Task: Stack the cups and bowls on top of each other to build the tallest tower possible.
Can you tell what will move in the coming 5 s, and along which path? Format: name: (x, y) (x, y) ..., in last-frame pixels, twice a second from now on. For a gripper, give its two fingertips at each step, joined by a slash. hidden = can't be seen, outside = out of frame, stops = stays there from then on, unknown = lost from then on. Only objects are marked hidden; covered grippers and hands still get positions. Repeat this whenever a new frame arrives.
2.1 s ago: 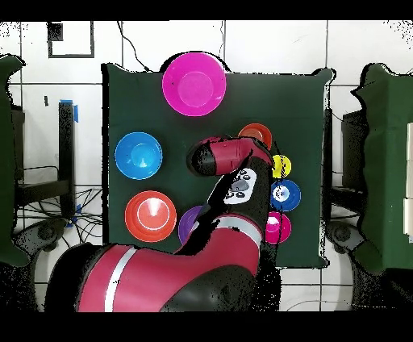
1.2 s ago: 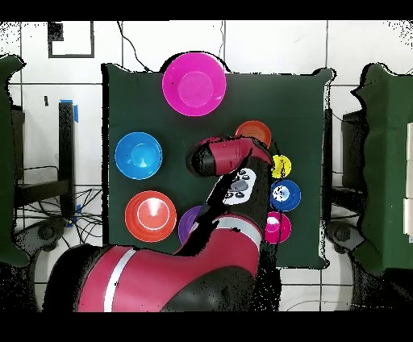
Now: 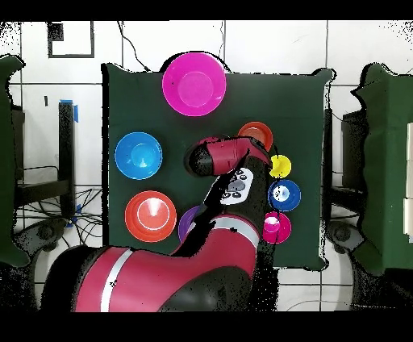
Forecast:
gripper: (227, 139)/(239, 139) (227, 137)/(239, 136) (235, 133)/(235, 133) (236, 132)/(236, 132) (235, 132)/(235, 132) (236, 132)/(236, 132) (236, 133)/(236, 133) (236, 132)/(236, 132) (234, 129)/(234, 129) (228, 124)/(228, 124) (212, 120)/(212, 120)

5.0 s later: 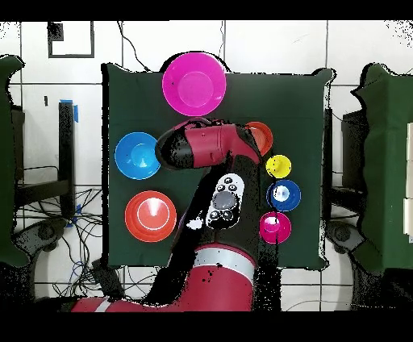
gripper: (212, 120)/(212, 120) (203, 117)/(203, 117) (207, 116)/(207, 116) (195, 117)/(195, 117) (168, 120)/(168, 120) (140, 123)/(142, 123) (117, 128)/(131, 129) (120, 129)/(134, 130) (133, 130)/(146, 131) (150, 131)/(164, 131) (160, 137)/(173, 137)

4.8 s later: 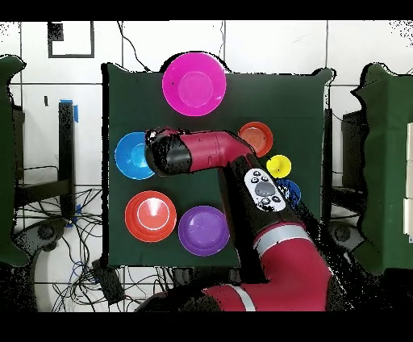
light blue bowl: (139, 156) (139, 156) (135, 157) (133, 158) (134, 159) (134, 159) (133, 159) (134, 159) (137, 159) (144, 161) (150, 161)
gripper: (154, 131)/(167, 131) (160, 142)/(173, 141) (158, 151)/(170, 150) (149, 148)/(162, 146) (140, 148)/(152, 147) (137, 148)/(150, 146) (135, 152)/(147, 150) (132, 158)/(144, 156) (135, 167)/(147, 164) (142, 166)/(154, 163) (150, 163)/(162, 160)

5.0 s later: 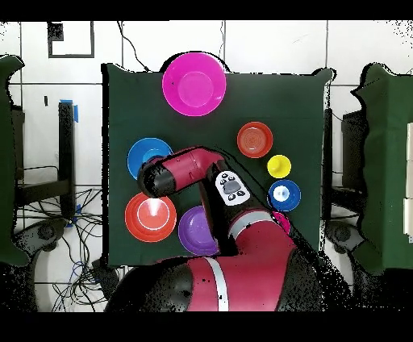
light blue bowl: (150, 161) (156, 159) (156, 159) (156, 159) (156, 159) (156, 159) (156, 159) (156, 159) (156, 154) (161, 147) (167, 143)
gripper: (151, 162)/(163, 159) (159, 152)/(171, 149) (167, 144)/(180, 141) (168, 142)/(180, 139) (167, 144)/(180, 141) (165, 153)/(177, 150) (165, 157)/(177, 155) (165, 158)/(177, 155) (171, 151)/(171, 151) (179, 140)/(179, 140) (187, 134)/(187, 134)

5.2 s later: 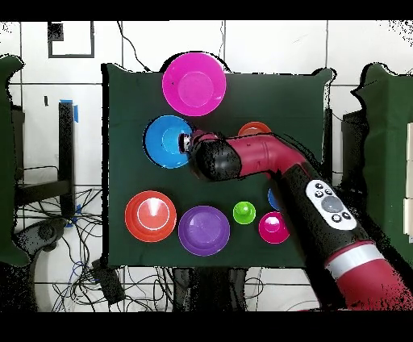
light blue bowl: (169, 141) (164, 141) (160, 142) (166, 142) (196, 137) (210, 125) (214, 121) (216, 117) (221, 117) (229, 118) (238, 120)
gripper: (189, 134)/(189, 134) (186, 134)/(186, 134) (181, 132)/(181, 132) (193, 131)/(193, 131) (220, 123)/(220, 123) (230, 111)/(230, 111) (235, 107)/(235, 107) (235, 105)/(235, 105) (238, 103)/(238, 103) (246, 104)/(246, 104) (253, 103)/(253, 103)

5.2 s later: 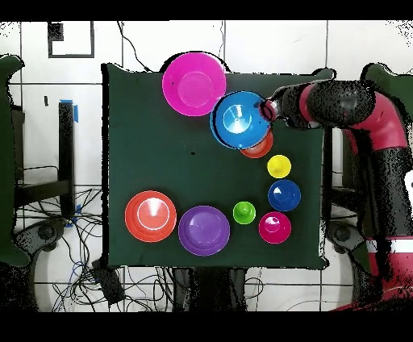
light blue bowl: (241, 120) (244, 120) (249, 124) (255, 126) (257, 131) (251, 138) (247, 145) (247, 150) stops
gripper: (256, 102)/(256, 102) (261, 103)/(261, 103) (264, 108)/(264, 108) (270, 112)/(270, 112) (270, 118)/(270, 118) (262, 126)/(262, 126) (259, 130)/(259, 130) (260, 136)/(260, 136) (260, 137)/(260, 137) (262, 136)/(262, 136) (264, 136)/(264, 136)

